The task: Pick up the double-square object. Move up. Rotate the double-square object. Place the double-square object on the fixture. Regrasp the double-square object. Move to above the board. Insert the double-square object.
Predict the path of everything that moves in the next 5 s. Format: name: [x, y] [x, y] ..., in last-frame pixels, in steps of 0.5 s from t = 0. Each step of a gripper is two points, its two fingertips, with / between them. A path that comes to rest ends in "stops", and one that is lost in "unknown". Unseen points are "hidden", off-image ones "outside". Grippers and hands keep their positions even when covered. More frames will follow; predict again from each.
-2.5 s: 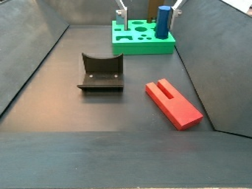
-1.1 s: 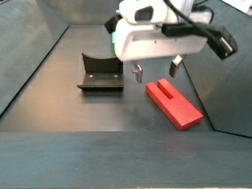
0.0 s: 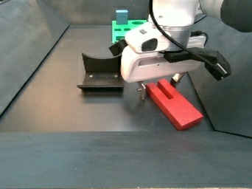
red slotted double-square block: [174, 104] [171, 105] [171, 104] [172, 95] [173, 86] [176, 75] [167, 76] [155, 74] [148, 71] [143, 69] [142, 64]
gripper: [144, 97]/[169, 91] [150, 94]/[161, 92] [151, 94]/[162, 91] [151, 87]/[163, 84] [152, 74]/[165, 71] [154, 62]/[167, 60] [153, 61]/[168, 62] [153, 60]/[168, 63] [154, 59]/[167, 64] [156, 58]/[165, 65] [158, 58]/[163, 66]

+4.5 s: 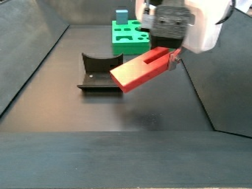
red slotted double-square block: [143, 69] [142, 64] [142, 60] [144, 57] [149, 55] [154, 54] [160, 54] [160, 59] [158, 69] [156, 78] [155, 78]
gripper: [156, 58]/[165, 65] [158, 58]/[163, 66] [161, 58]/[160, 66] [163, 58]/[158, 65] [165, 59]/[156, 64] [167, 60]/[154, 63] [168, 61]/[153, 62] [167, 69]/[153, 69] [164, 82]/[151, 82] [163, 88]/[150, 89] [171, 83]/[142, 83]

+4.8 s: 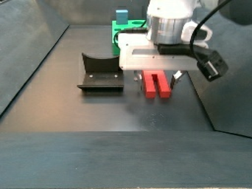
gripper: [169, 88]/[141, 88] [173, 75]/[142, 75] [177, 60]/[144, 60] [173, 61]/[147, 68] [169, 59]/[151, 71] [164, 57]/[157, 73] [159, 57]/[163, 74] [154, 57]/[169, 74] [149, 58]/[173, 72] [146, 60]/[176, 70] [144, 62]/[177, 67]

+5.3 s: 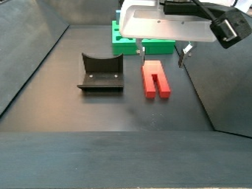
red slotted double-square block: [155, 78] [155, 78] [155, 78] [155, 78] [157, 72] [159, 59] [162, 44] [162, 26] [158, 10] [141, 5] [125, 0]
gripper: [144, 64]/[177, 66] [144, 71]/[176, 72] [143, 82]/[173, 83] [142, 90]/[170, 91] [150, 85]/[163, 85] [151, 72]/[165, 72] [153, 56]/[168, 57] [157, 37]/[173, 38] [148, 17]/[166, 19] [131, 5]/[149, 7] [116, 2]/[134, 3]

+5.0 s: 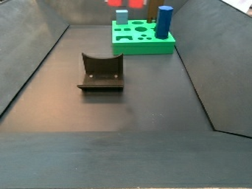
red slotted double-square block: [125, 0] [115, 6] [106, 8] [101, 10] [102, 29] [102, 42] [102, 49] [102, 57] stops
gripper: [116, 2]/[134, 3] [107, 20]/[124, 21] [98, 25]/[114, 25] [93, 25]/[109, 24] [96, 49]/[111, 48] [97, 69]/[109, 69] [96, 76]/[108, 76] [86, 67]/[115, 66] [82, 48]/[114, 46] [78, 20]/[111, 18] outside

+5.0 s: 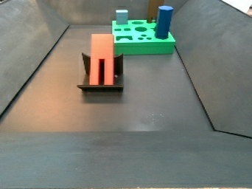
red slotted double-square block: [102, 58] [102, 58] [102, 58] [102, 58] [102, 58] [102, 58] [102, 58] [102, 58] [101, 49] [95, 24] [89, 0]
gripper: outside outside outside outside outside outside [87, 22]/[117, 18] [89, 43]/[117, 41] [94, 39]/[107, 38] [88, 12]/[102, 12] outside

